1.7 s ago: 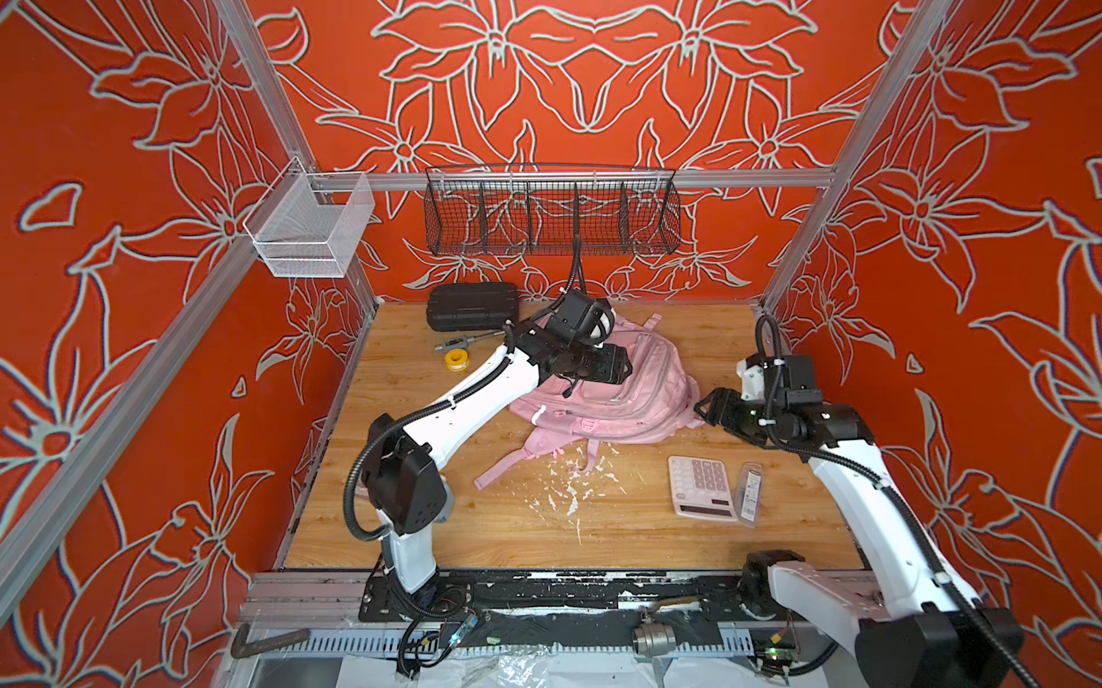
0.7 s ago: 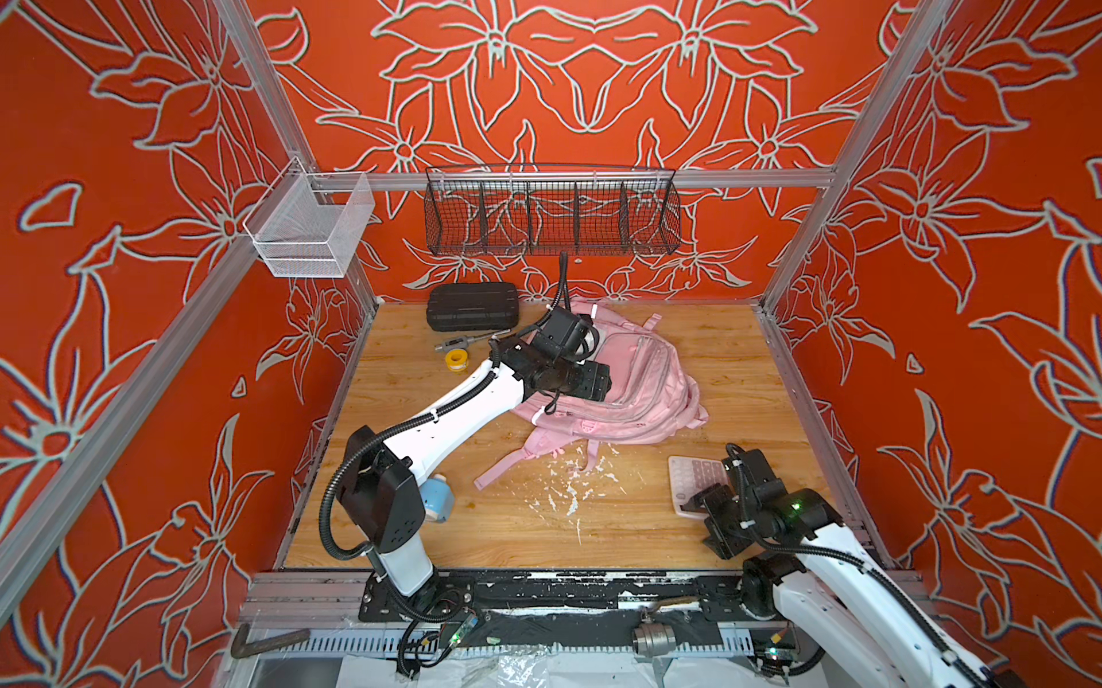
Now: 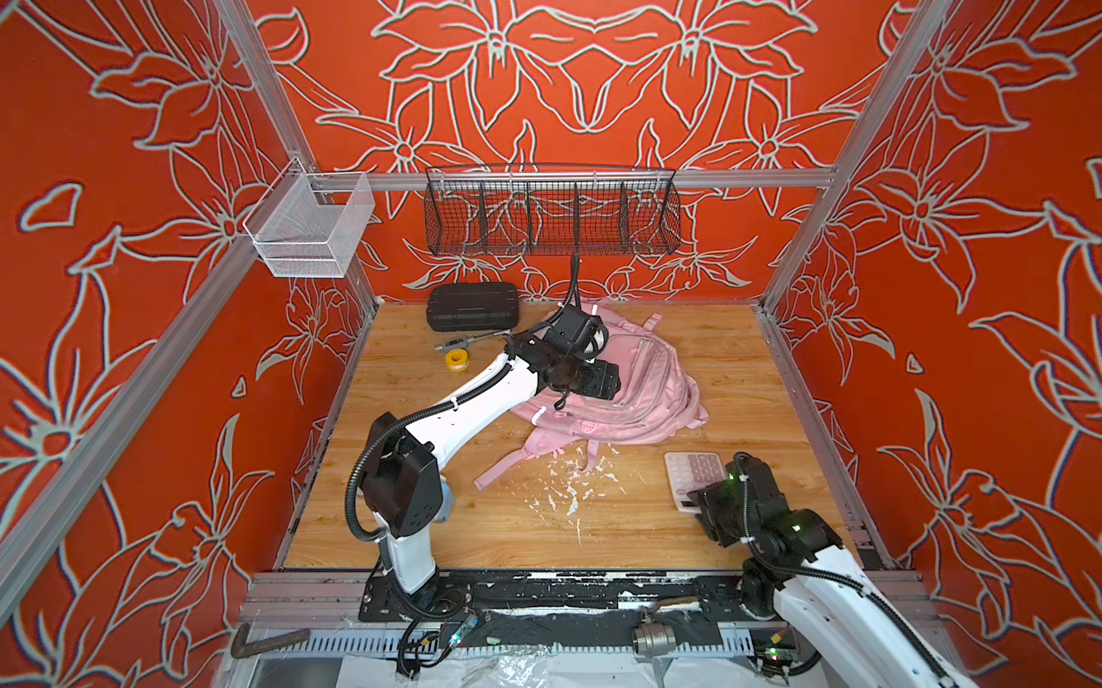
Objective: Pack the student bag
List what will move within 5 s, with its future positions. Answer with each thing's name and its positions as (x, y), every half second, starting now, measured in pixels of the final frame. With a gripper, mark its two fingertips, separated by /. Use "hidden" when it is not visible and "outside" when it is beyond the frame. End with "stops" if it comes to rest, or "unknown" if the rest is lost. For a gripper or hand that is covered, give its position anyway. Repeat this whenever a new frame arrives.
pink calculator: (697, 482) (705, 471) (723, 445) (739, 408) (730, 401) (690, 392) (658, 385) hidden hidden hidden hidden
robot's left gripper: (587, 382)/(619, 387) (591, 381)/(623, 386) (608, 377)/(641, 385) (619, 385)/(650, 398) (628, 386)/(628, 386) (615, 350)/(616, 351) (628, 358)/(629, 358) (628, 359)/(629, 360) (628, 361)/(628, 361) (632, 389)/(644, 391) (620, 384)/(640, 385)
robot's right gripper: (690, 493)/(696, 512) (697, 491)/(698, 497) (728, 466)/(730, 470) (746, 432)/(749, 436) (739, 425)/(742, 428) (702, 409)/(705, 411) (644, 394)/(646, 397) (621, 384)/(636, 400) (682, 369)/(707, 390) (706, 379)/(743, 392) (701, 383)/(738, 392)

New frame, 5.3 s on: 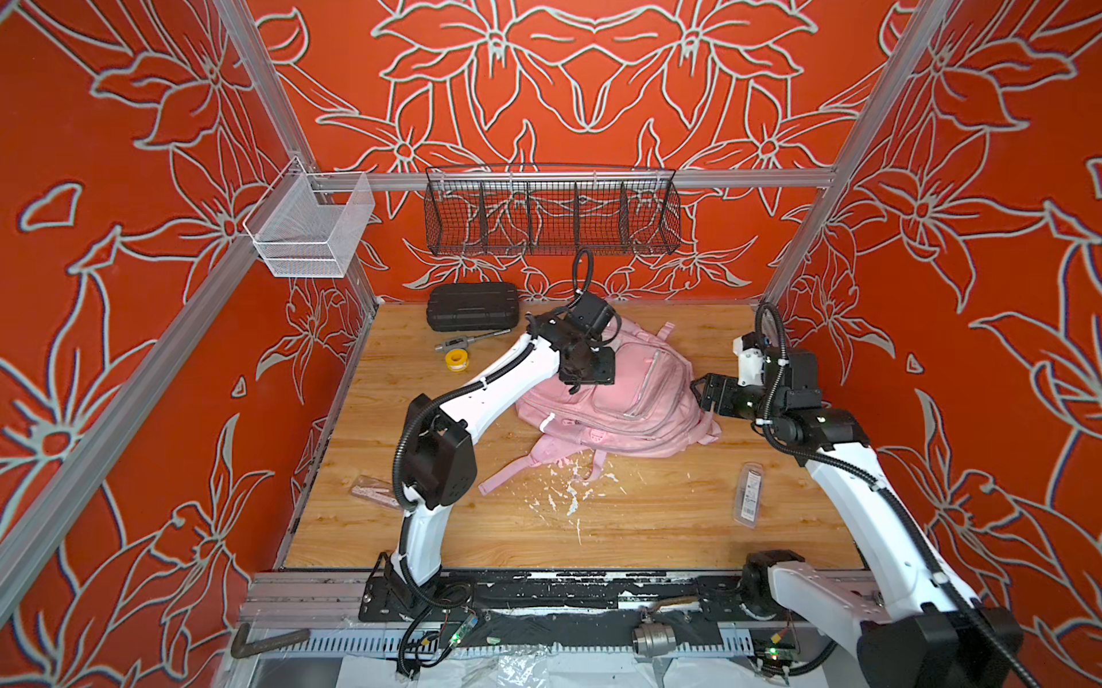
blue pencil sharpener: hidden (434, 497) (434, 497) (436, 496) (446, 488) (459, 478) (462, 478) (489, 424) (525, 394) (564, 372) (603, 349)
robot's left gripper: (588, 377)/(612, 377) (480, 413)/(512, 407) (419, 483)/(457, 460) (413, 511)/(451, 479) (440, 504)/(475, 471) (443, 488)/(480, 464) (452, 487)/(476, 473) (475, 440)/(496, 426) (553, 371)/(571, 359) (581, 351)/(598, 341) (601, 348)/(617, 344)
robot's right gripper: (691, 382)/(725, 388) (673, 374)/(702, 372) (666, 372)/(692, 367) (663, 372)/(689, 367) (659, 373)/(685, 369) (656, 375)/(682, 370) (655, 376)/(679, 371) (637, 387)/(658, 374) (601, 399)/(622, 374) (617, 378)/(641, 361) (633, 356)/(649, 353)

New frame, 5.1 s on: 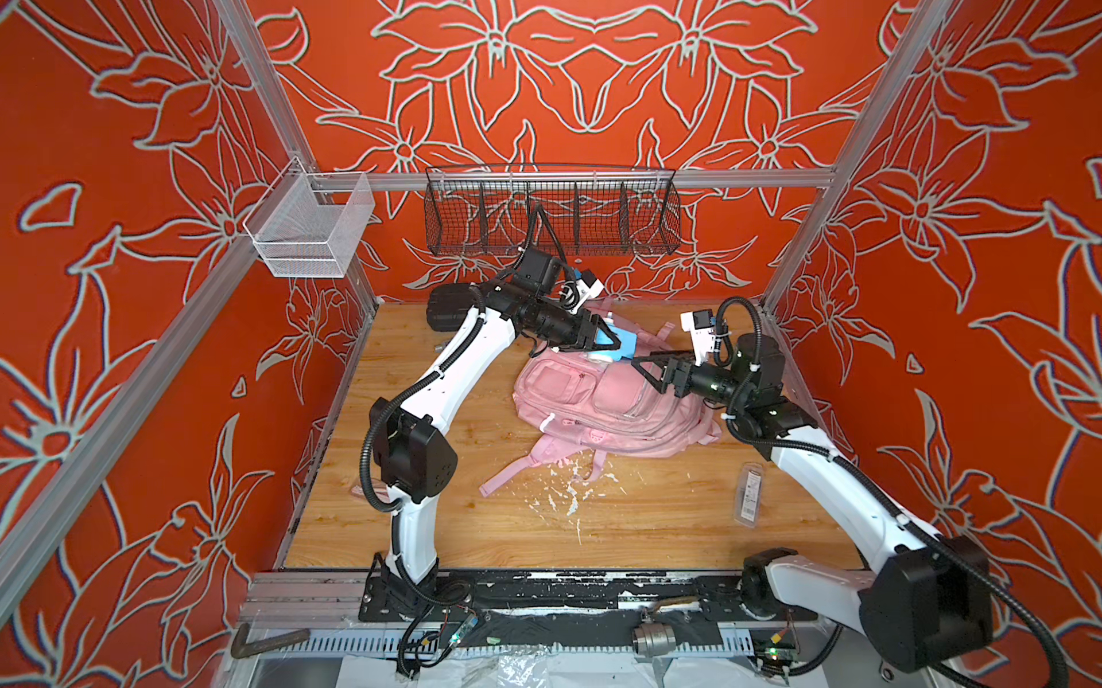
blue pencil sharpener: (611, 344) (618, 367) (624, 389) (630, 396) (635, 398) (635, 399) (638, 397) (664, 383) (720, 365) (722, 371) (725, 377)
robot's left gripper: (602, 348)/(618, 347) (613, 370)/(624, 386) (616, 382)/(616, 407) (630, 384)/(626, 410) (631, 388)/(627, 414) (631, 391)/(627, 416) (631, 392)/(628, 417) (587, 318)/(615, 345) (618, 372)/(649, 391) (632, 390)/(654, 402) (635, 379)/(636, 380)
robot's right gripper: (633, 361)/(649, 355) (639, 394)/(653, 368) (640, 411)/(647, 380) (632, 421)/(636, 392) (633, 424)/(637, 396) (636, 425)/(640, 392) (635, 424)/(638, 396) (659, 398)/(673, 378) (711, 380)/(738, 372) (717, 389)/(745, 382) (712, 391)/(740, 384)

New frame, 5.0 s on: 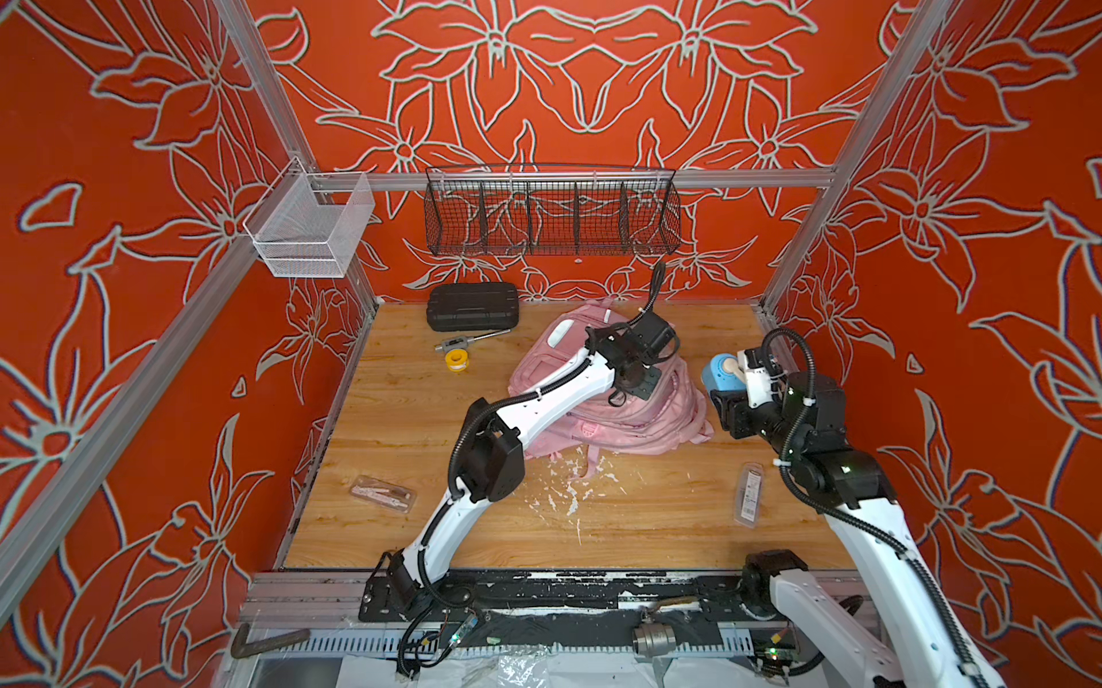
blue pencil sharpener: (725, 377) (675, 388) (652, 392) (648, 394) (646, 396) (644, 397) hidden hidden hidden hidden hidden
robot's left gripper: (635, 379)/(636, 380) (614, 342)/(615, 342) (624, 352)/(624, 352) (629, 354)/(630, 354) (630, 356)/(630, 356) (637, 369)/(638, 370) (616, 373)/(638, 396) (550, 390)/(556, 415) (554, 392)/(554, 418) (569, 408)/(569, 408) (579, 432)/(579, 433)
robot's right gripper: (712, 391)/(740, 384) (666, 394)/(686, 394) (642, 393)/(660, 399) (614, 379)/(630, 387) (629, 370)/(656, 383) (698, 372)/(738, 383) (696, 396)/(726, 400) (681, 404)/(705, 405) (678, 403)/(701, 404) (670, 401)/(688, 401) (653, 373)/(667, 372)

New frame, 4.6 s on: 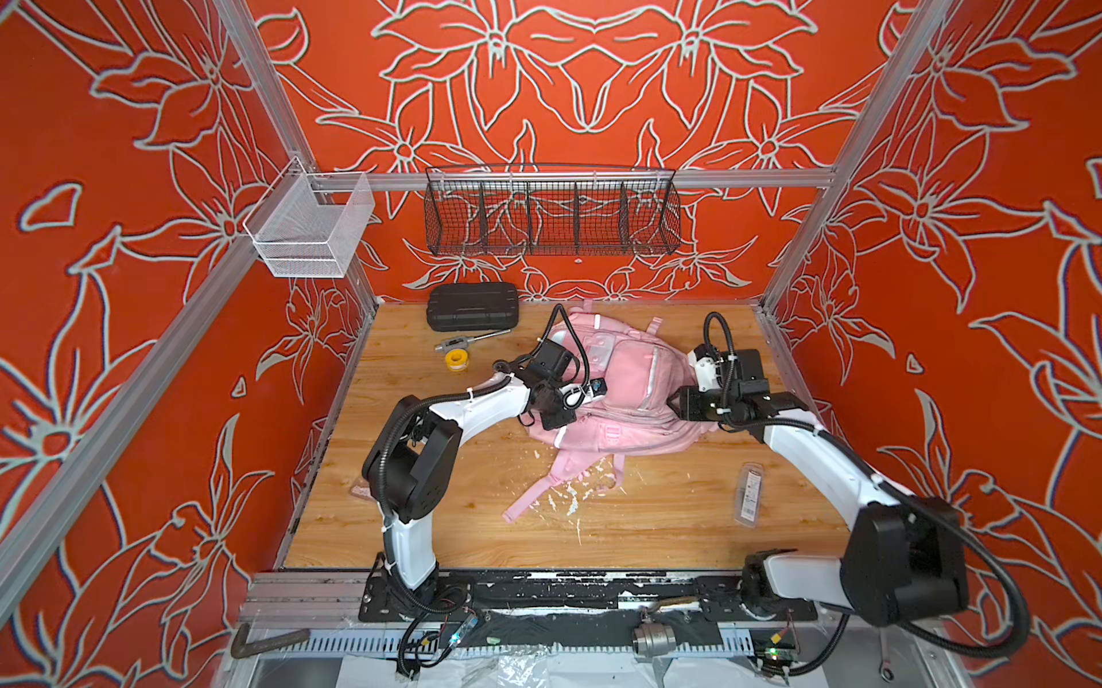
pink backpack: (618, 389) (612, 397) (608, 402) (610, 401) (611, 401) (610, 401) (610, 405) (611, 416) stops
robot's left gripper: (570, 412)/(570, 413) (583, 431)/(583, 432) (597, 425)/(598, 425) (621, 421)/(622, 421) (628, 421)/(629, 421) (626, 421)/(627, 421) (625, 427)/(626, 427) (619, 437)/(620, 437) stops
robot's right gripper: (666, 399)/(682, 399) (657, 367)/(674, 366) (675, 387)/(695, 379) (633, 420)/(642, 411) (636, 409)/(647, 401) (632, 408)/(645, 400) (640, 404)/(645, 401) (651, 411)/(654, 408) (645, 425)/(656, 415) (637, 424)/(645, 415) (641, 420)/(644, 417)

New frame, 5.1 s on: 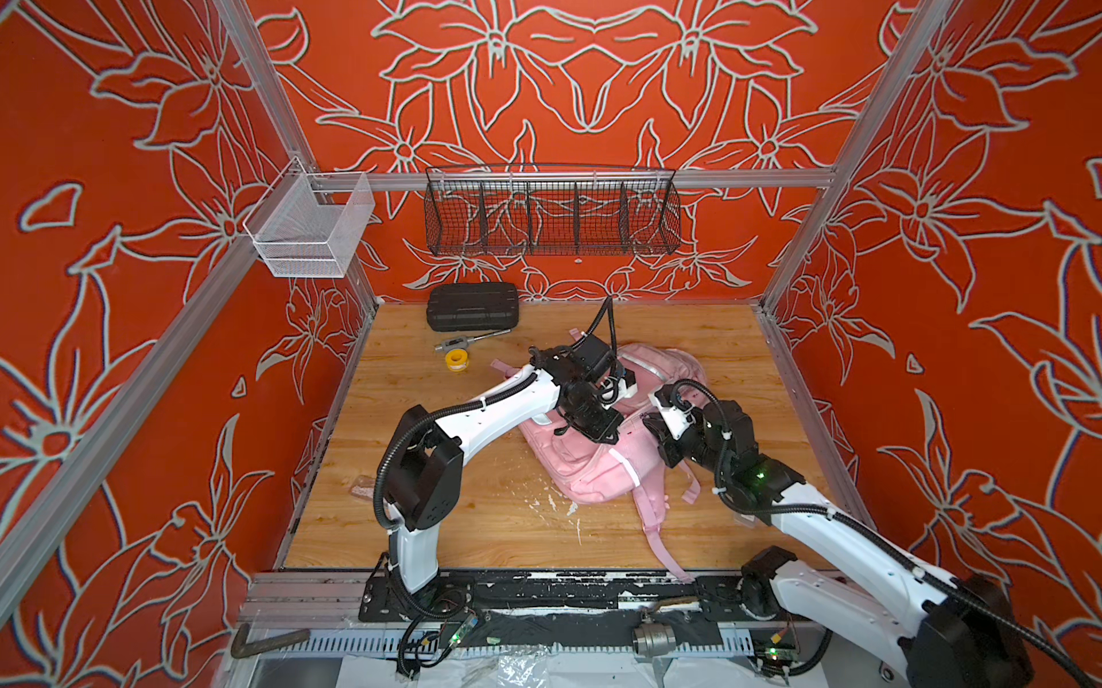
pink backpack: (611, 420) (606, 423) (604, 425) (599, 428) (599, 428) (601, 423) (603, 404) (604, 391) (604, 390) (604, 390) (614, 390)
robot's left gripper: (615, 442)/(616, 442) (607, 445)/(608, 446) (602, 445)/(603, 445) (593, 449)/(594, 450) (591, 446)/(592, 447) (581, 445)/(582, 446) (578, 427)/(578, 428) (581, 396)/(597, 414) (603, 419)/(625, 407) (624, 419)/(635, 402) (631, 407)/(631, 406)
robot's right gripper: (644, 418)/(648, 415) (646, 419)/(650, 416) (645, 423)/(655, 413) (635, 430)/(639, 423) (639, 426)/(640, 424) (682, 405)/(684, 404) (677, 413)/(678, 412) (660, 419)/(661, 418) stops

